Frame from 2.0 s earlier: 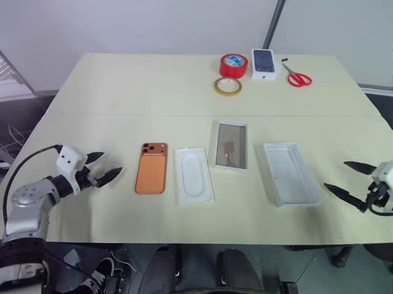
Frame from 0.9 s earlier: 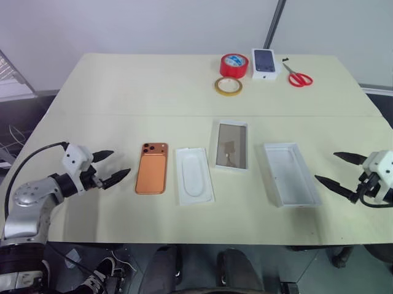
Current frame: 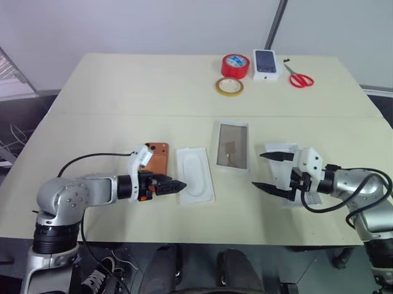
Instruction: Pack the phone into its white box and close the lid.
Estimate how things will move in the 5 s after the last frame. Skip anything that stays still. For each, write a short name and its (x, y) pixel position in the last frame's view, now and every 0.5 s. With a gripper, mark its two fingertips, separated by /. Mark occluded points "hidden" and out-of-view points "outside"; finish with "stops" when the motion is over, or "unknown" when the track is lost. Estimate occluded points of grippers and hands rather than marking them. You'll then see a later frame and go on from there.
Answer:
white insert tray: (195, 175) (198, 175) (201, 178) (193, 154) (190, 147) (200, 146) (218, 156) (217, 159) stops
white box base with brown interior: (233, 146) (235, 147) (236, 148) (236, 148) (232, 149) (218, 162) stops
left gripper: (187, 184)/(184, 186) (199, 177)/(194, 178) (192, 178)/(189, 178) (184, 155)/(182, 156) (181, 148)/(179, 149) (190, 147)/(188, 148) (208, 154)/(206, 156) (209, 155)/(207, 156) (205, 147)/(202, 150) (167, 142)/(156, 136) (163, 145)/(152, 138)
right gripper: (251, 183)/(259, 155) (252, 181)/(261, 153) (252, 178)/(262, 151) (230, 183)/(235, 156) (224, 175)/(227, 170) (219, 188)/(221, 179) (249, 182)/(256, 159) (245, 170)/(254, 148) (233, 157)/(243, 139) (206, 170)/(211, 157) (214, 168)/(215, 167)

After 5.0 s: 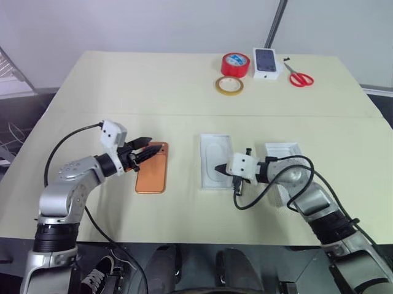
orange phone: (152, 167) (150, 168) (150, 168) (151, 168) (152, 167) (151, 165) (148, 167) (150, 160) (155, 160) (181, 140) (194, 147)
white insert tray: (217, 160) (216, 160) (215, 160) (215, 160) (215, 161) (214, 161) (215, 160) (215, 160) (217, 160) (206, 155) (203, 154)
white box base with brown interior: (217, 162) (216, 162) (215, 162) (215, 162) (215, 162) (214, 162) (215, 162) (215, 162) (217, 162) (206, 156) (203, 155)
left gripper: (163, 145)/(152, 138) (138, 145)/(135, 147) (140, 159)/(137, 162) (147, 164)/(141, 167) (152, 164)/(147, 167) (155, 163)/(150, 166) (154, 164)/(150, 167) (155, 157)/(151, 160) (159, 157)/(155, 160) (184, 138)/(181, 142) (197, 145)/(194, 148)
right gripper: (214, 168)/(215, 167) (201, 145)/(202, 144) (175, 161)/(176, 160) (170, 165)/(170, 164) (168, 166)/(169, 165) (167, 166)/(168, 165) (171, 171)/(171, 165) (211, 203)/(209, 178) (217, 194)/(217, 184) (204, 183)/(205, 179) (217, 178)/(220, 160)

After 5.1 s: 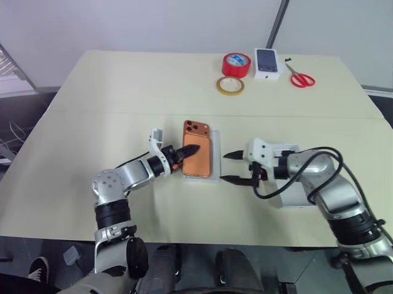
orange phone: (196, 149) (203, 152) (205, 154) (205, 154) (212, 156) (248, 168) (252, 168) (251, 168) stops
white insert tray: (203, 154) (204, 154) (205, 154) (206, 154) (213, 156) (248, 168) (252, 168) (251, 168) stops
white box base with brown interior: (203, 155) (204, 155) (205, 156) (206, 156) (213, 157) (248, 169) (252, 170) (251, 169) stops
white box lid with orange phone picture: (293, 175) (294, 176) (294, 176) (295, 176) (296, 176) (301, 179) (305, 179) (314, 175) (313, 174) stops
left gripper: (200, 146)/(196, 149) (205, 146)/(201, 150) (194, 146)/(190, 150) (174, 149)/(171, 151) (196, 160)/(195, 160) (230, 170)/(229, 170) (233, 170)/(232, 170) (211, 153)/(209, 151) (186, 155)/(177, 132) (187, 168)/(180, 142) (190, 172)/(183, 146)
right gripper: (219, 177)/(223, 156) (222, 172)/(226, 153) (219, 168)/(224, 151) (226, 154)/(227, 152) (228, 161)/(229, 159) (265, 175)/(266, 173) (270, 175)/(270, 173) (274, 176)/(276, 170) (276, 170)/(276, 169) (281, 181)/(279, 179) (283, 180)/(281, 178)

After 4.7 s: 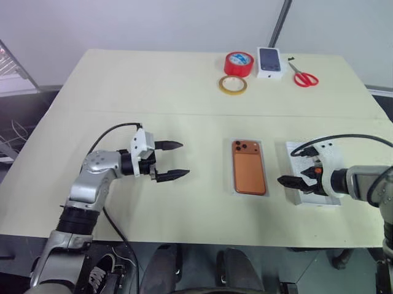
white box lid with orange phone picture: (313, 174) (309, 170) (291, 147) (259, 115) (222, 139) (221, 154) (233, 163) (240, 168) (243, 166) (248, 164) (251, 164)
left gripper: (190, 171)/(184, 145) (191, 172)/(183, 147) (193, 168)/(183, 144) (196, 164)/(185, 141) (193, 146)/(189, 140) (208, 154)/(207, 153) (234, 159)/(233, 157) (226, 164)/(225, 162) (218, 163)/(217, 162) (227, 157)/(226, 155) (230, 155)/(229, 153)
right gripper: (280, 181)/(277, 179) (286, 179)/(284, 177) (272, 154)/(271, 152) (246, 120)/(244, 118) (217, 143)/(215, 140) (218, 148)/(216, 146) (250, 146)/(247, 143) (264, 147)/(262, 144) (259, 148)/(258, 147) (263, 150)/(263, 148) (267, 154)/(267, 153)

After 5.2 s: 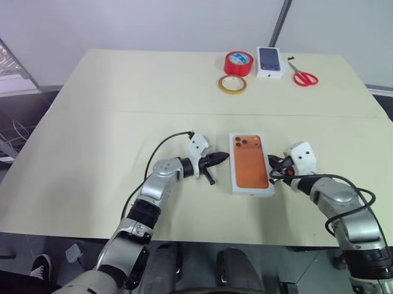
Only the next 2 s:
left gripper: (230, 155)/(228, 154) (228, 156)/(227, 155) (227, 153)/(222, 148) (229, 150)/(218, 140) (217, 142)/(202, 127)
right gripper: (267, 157)/(267, 155) (266, 159)/(266, 158) (261, 158)/(266, 153) (251, 161)/(263, 151) (249, 160)/(268, 145)

